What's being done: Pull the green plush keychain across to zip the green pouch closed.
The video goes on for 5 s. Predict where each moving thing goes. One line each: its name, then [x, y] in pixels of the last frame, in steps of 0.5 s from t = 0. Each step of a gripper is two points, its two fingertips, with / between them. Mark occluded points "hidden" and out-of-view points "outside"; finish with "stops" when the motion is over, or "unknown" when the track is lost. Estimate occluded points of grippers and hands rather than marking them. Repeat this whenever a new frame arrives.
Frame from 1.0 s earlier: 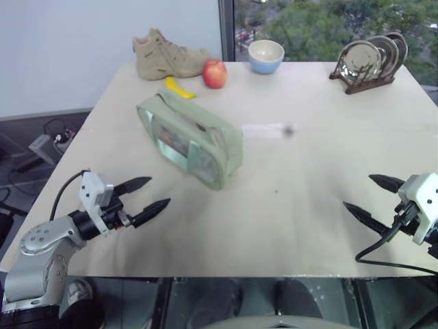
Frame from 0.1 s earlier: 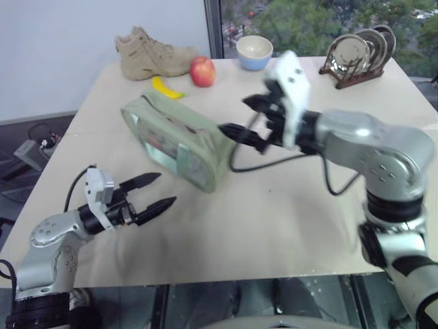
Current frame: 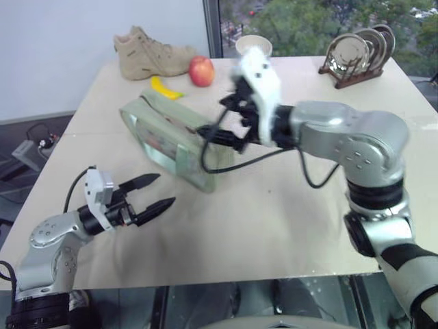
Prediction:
green pouch with clear window: [177, 140] [168, 143] [174, 144] [237, 138] [277, 140] [285, 141] [286, 141] [287, 141] [287, 141] [286, 141] [283, 141]
green plush keychain: hidden hidden hidden [183, 132] [218, 134] [225, 134] [225, 134] [225, 133] [225, 130] [220, 120] [247, 93]
left gripper: [161, 174]/[176, 197] [159, 181]/[176, 204] [160, 178]/[176, 201] [161, 178]/[177, 199] [174, 166]/[191, 186] [192, 152]/[210, 163] [195, 154]/[213, 167] [198, 147]/[216, 160] [208, 130]/[228, 141] [220, 129]/[226, 131] [237, 95]/[235, 102]
right gripper: [195, 130]/[219, 101] [169, 152]/[188, 126] [185, 151]/[190, 141] [266, 138]/[270, 128] [304, 145]/[310, 134] [312, 147]/[316, 133] [284, 130]/[295, 107] [281, 134]/[286, 123] [282, 134]/[287, 125] [280, 134]/[285, 125] [277, 134]/[283, 125]

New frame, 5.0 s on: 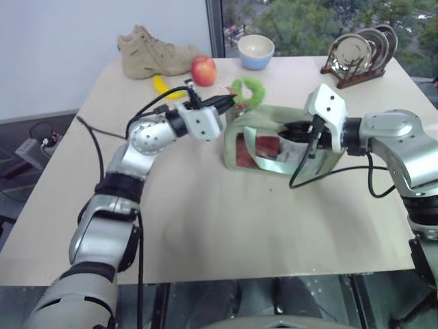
green plush keychain: [247, 93] [253, 105] [255, 103] [257, 101] [257, 101] [258, 97] [256, 97] [253, 98] [278, 81] [332, 106] [341, 157]
left gripper: [237, 95]/[235, 102] [231, 93]/[237, 113] [219, 145]/[224, 158] [219, 132]/[227, 143] [229, 132]/[235, 142] [231, 134]/[235, 138] [231, 134]/[235, 138] [231, 134]/[235, 138] [229, 134]/[233, 137] [224, 132]/[228, 135] [224, 132]/[228, 134]
right gripper: [277, 134]/[283, 125] [271, 133]/[277, 124] [273, 134]/[279, 125] [274, 136]/[280, 126] [274, 134]/[281, 121] [271, 126]/[280, 98] [259, 112]/[265, 81] [260, 110]/[261, 98] [284, 84]/[287, 80] [336, 112]/[339, 108] [340, 164]/[344, 160]

